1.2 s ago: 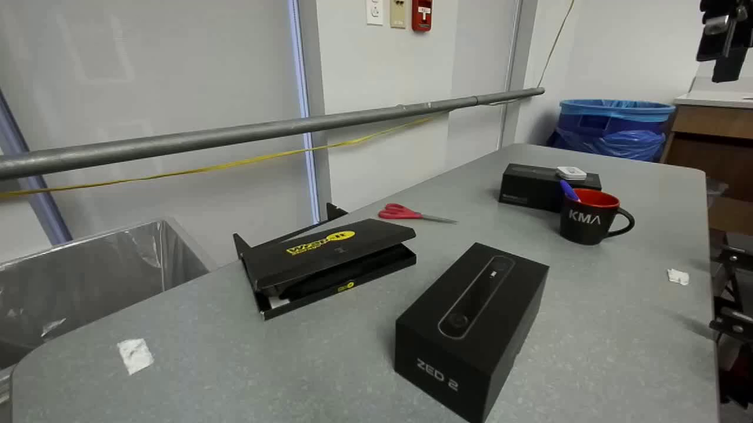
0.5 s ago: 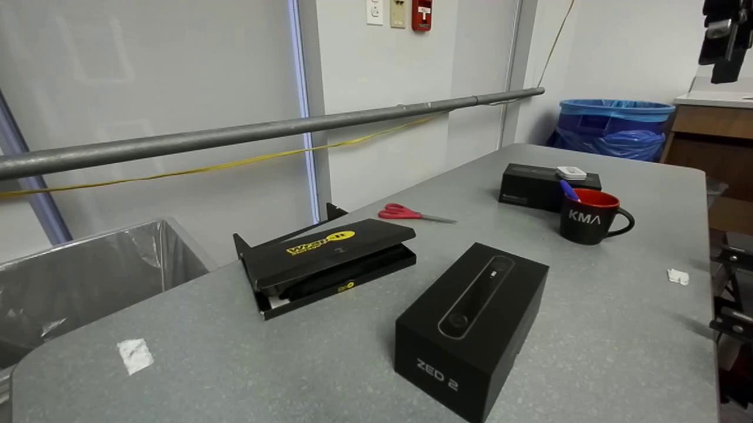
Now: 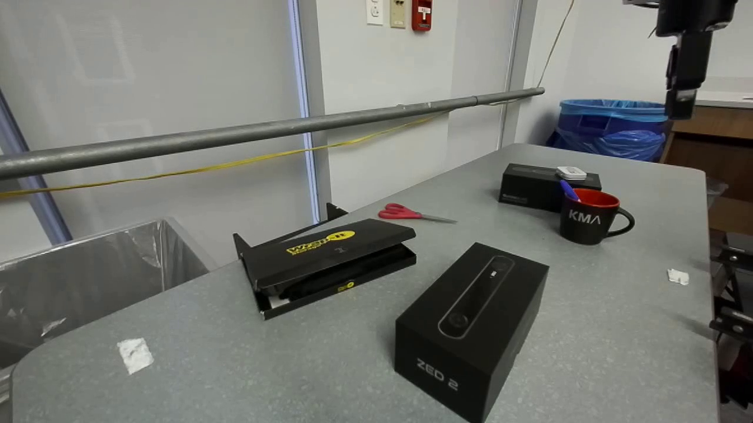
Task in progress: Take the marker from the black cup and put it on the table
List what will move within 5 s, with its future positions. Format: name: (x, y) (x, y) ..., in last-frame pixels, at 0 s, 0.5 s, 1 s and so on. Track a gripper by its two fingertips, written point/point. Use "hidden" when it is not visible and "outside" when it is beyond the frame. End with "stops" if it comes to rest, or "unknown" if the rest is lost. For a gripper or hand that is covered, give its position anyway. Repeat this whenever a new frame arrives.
marker with blue cap: (579, 207) (579, 207) (579, 207) (579, 207) (579, 207) (579, 207) (580, 208) (582, 207) (581, 178) (574, 157) (561, 189)
gripper: (675, 113)/(681, 118) (643, 120)/(641, 127) (615, 128)/(614, 137) (580, 159)/(579, 173) (571, 168)/(571, 183) (573, 177)/(574, 193) (568, 187)/(569, 196) (567, 190)/(567, 193) (565, 160)/(565, 162) (566, 100)/(567, 100) (544, 180)/(544, 181)

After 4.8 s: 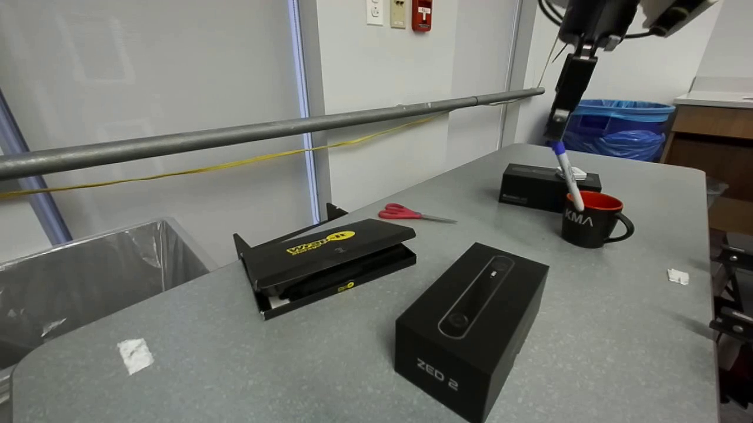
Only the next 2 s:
marker with blue cap: (567, 173) (551, 213) (534, 253) (526, 264) (526, 264)
gripper: (551, 141)/(552, 141) (531, 218)/(530, 219) (506, 234)/(504, 235) (503, 233)/(494, 240) (501, 226)/(488, 236)

